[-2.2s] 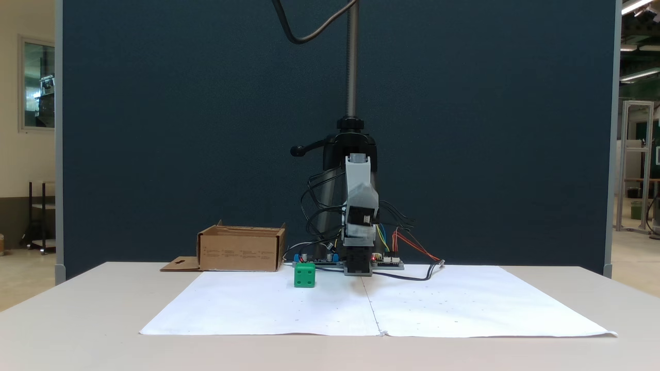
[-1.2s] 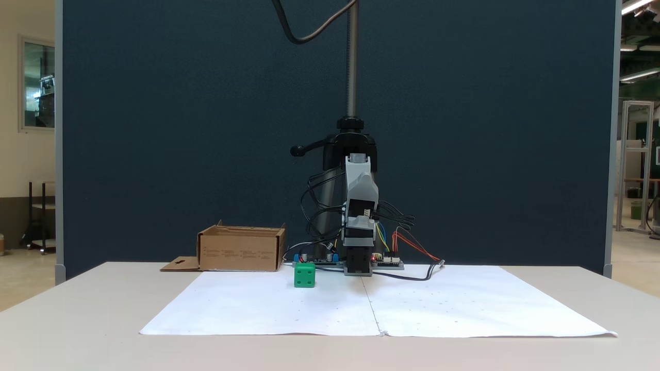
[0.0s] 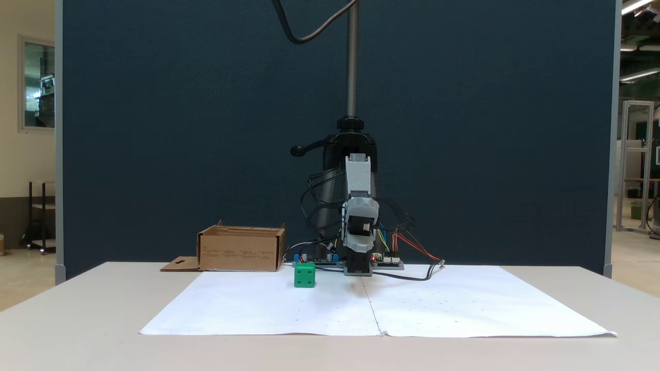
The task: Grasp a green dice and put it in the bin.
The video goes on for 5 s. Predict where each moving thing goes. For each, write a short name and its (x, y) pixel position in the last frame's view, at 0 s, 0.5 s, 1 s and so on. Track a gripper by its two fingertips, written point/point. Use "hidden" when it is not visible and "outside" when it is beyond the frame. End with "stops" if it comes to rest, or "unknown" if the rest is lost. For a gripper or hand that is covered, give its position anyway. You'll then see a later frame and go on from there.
robot gripper: (365, 202)/(358, 250) (368, 210)/(360, 246) (372, 218)/(362, 241) (374, 224)/(364, 237) (365, 215)/(360, 232) (352, 223)/(352, 232) (334, 231)/(339, 235) (314, 239)/(324, 238) (311, 243)/(318, 241) (314, 243)/(319, 241) (321, 241)/(324, 239)

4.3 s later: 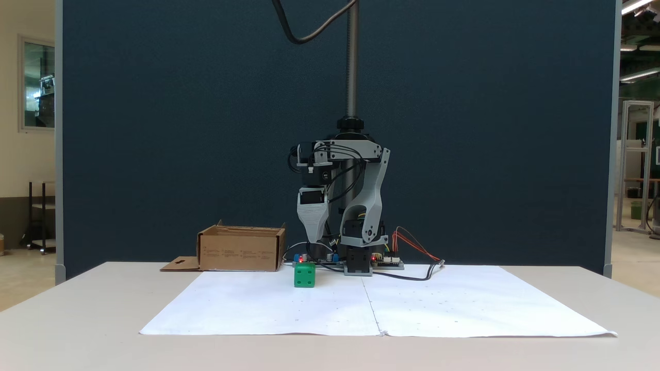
robot gripper: (311, 243)/(318, 241) (318, 242)/(322, 240) (322, 243)/(325, 241) (316, 251)/(319, 249) (309, 259)/(313, 257) (306, 264)/(310, 262) (304, 270)/(308, 268) (304, 276)/(308, 273) (302, 279)/(308, 276) (300, 283)/(307, 279) (301, 289)/(307, 282)

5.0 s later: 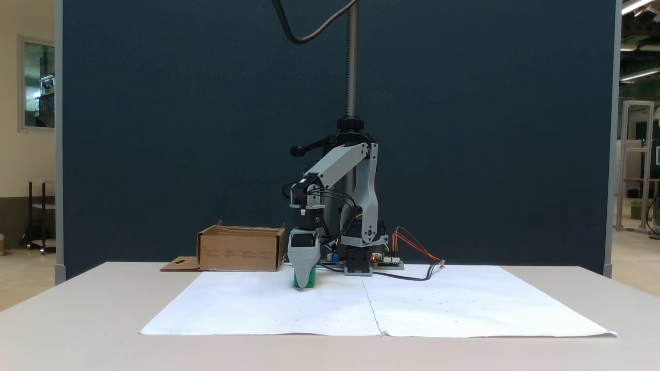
green dice: (304, 275) (304, 275) (304, 275) (305, 275) (305, 274) (286, 257) (263, 236) (239, 215) hidden hidden hidden
robot gripper: (301, 289)/(307, 282) (300, 289)/(307, 282) (299, 288)/(307, 282) (298, 288)/(307, 282) (298, 288)/(307, 282) (278, 268)/(290, 267) (252, 244)/(269, 247) (227, 219)/(248, 228) (217, 215)/(244, 226) (221, 204)/(251, 222) (269, 146)/(286, 191)

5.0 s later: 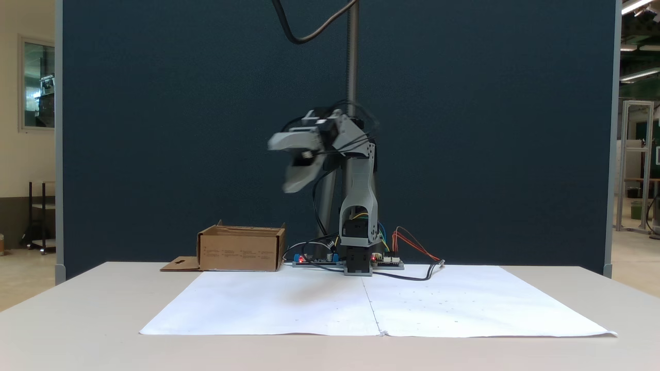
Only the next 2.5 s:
robot gripper: (269, 146)/(286, 191) (328, 166)/(334, 213) (362, 191)/(361, 240) (360, 192)/(360, 241) (361, 181)/(361, 227) (363, 164)/(363, 205)

